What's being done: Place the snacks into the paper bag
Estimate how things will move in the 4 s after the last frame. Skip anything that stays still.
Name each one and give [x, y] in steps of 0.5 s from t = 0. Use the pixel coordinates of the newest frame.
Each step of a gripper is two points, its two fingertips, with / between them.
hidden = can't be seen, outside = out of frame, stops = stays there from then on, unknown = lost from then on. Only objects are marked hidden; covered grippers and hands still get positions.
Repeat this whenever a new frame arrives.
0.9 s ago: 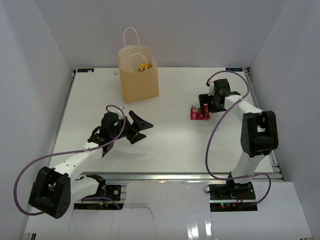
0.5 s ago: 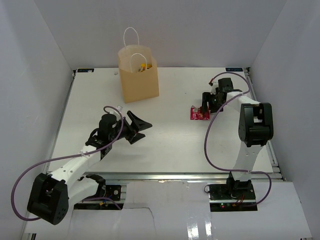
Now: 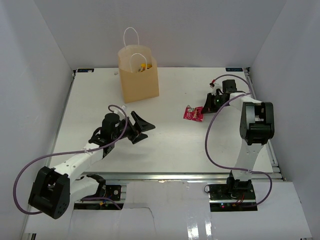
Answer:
red snack packet: [194, 113] [191, 113] [185, 122] [178, 126] [164, 97] [131, 45] [133, 67] hidden hidden
robot's left gripper: [148, 135]/[155, 127] [159, 130]/[167, 123] [172, 124]/[179, 119] [177, 123]/[178, 122] [160, 86]/[161, 86] [128, 33]/[129, 33] [121, 40]/[133, 37] [98, 73]/[114, 72] [98, 115]/[114, 113]
robot's right gripper: [202, 112]/[202, 112] [199, 110]/[199, 110] [191, 118]/[191, 118] [183, 120]/[184, 119] [196, 102]/[200, 96] [195, 114]/[200, 107] [199, 115]/[205, 107] [216, 99]/[231, 92] [224, 102]/[242, 99]

